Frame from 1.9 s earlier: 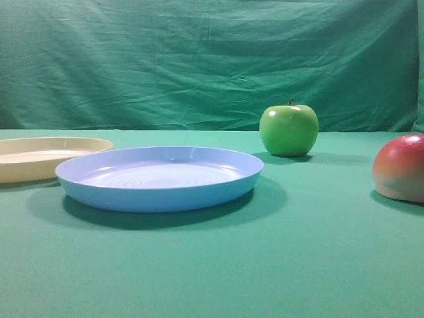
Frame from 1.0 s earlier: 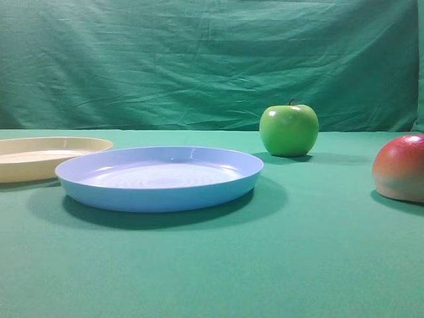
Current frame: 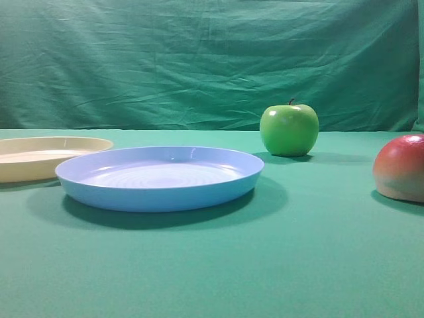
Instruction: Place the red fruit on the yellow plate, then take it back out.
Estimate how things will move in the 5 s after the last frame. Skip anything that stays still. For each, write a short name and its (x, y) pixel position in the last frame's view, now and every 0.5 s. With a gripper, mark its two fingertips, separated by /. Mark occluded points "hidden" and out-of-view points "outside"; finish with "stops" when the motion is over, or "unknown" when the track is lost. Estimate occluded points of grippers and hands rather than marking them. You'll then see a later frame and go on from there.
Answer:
red fruit: (415, 168) (415, 168) (415, 168) (415, 168) (415, 168) (415, 168) (416, 166) (389, 133) (265, 20) (115, 32) (56, 76)
black robot gripper: outside outside outside outside outside (413, 112)/(423, 105) (405, 163)/(423, 153) (379, 157)/(402, 143) (249, 37)/(283, 24) (98, 45)/(133, 38) (33, 80)/(84, 76)

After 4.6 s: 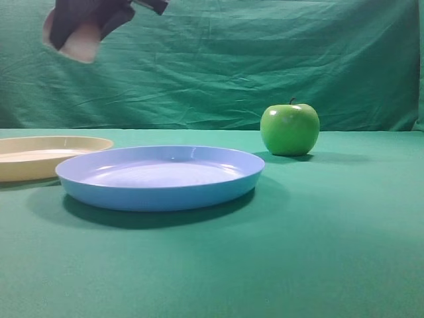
red fruit: (73, 36) (49, 92) (30, 136) (24, 139) (20, 142) stops
black robot gripper: (56, 48)/(91, 42) (24, 93)/(82, 89) (0, 127)/(74, 125) outside outside outside outside outside outside outside outside

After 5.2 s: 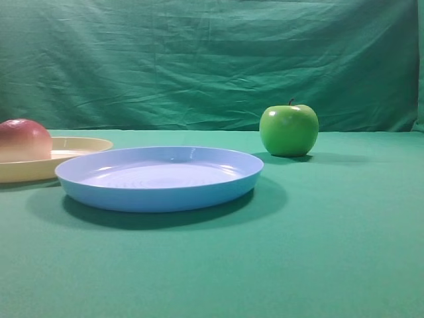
black robot gripper: outside outside outside outside (215, 0)/(274, 6) (118, 0)/(187, 12) (68, 16)/(140, 35) (37, 37)/(109, 63) (5, 58)/(78, 90) (3, 97)/(67, 115) (1, 137)/(55, 140)

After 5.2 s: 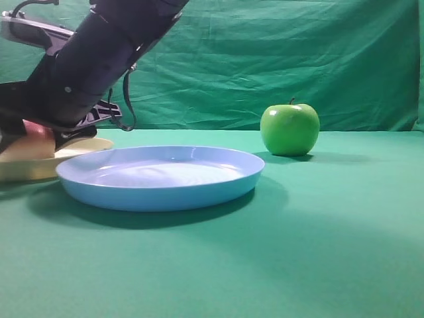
red fruit: (25, 141) (45, 81) (110, 17) hidden (423, 36) (423, 114) (423, 157) (423, 166) stops
black robot gripper: (0, 152)/(50, 150) (28, 91)/(65, 87) (92, 22)/(126, 16) outside (415, 43)/(423, 36) (422, 127)/(423, 121) (407, 163)/(423, 158) (404, 88)/(423, 84) (420, 15)/(423, 8) outside outside

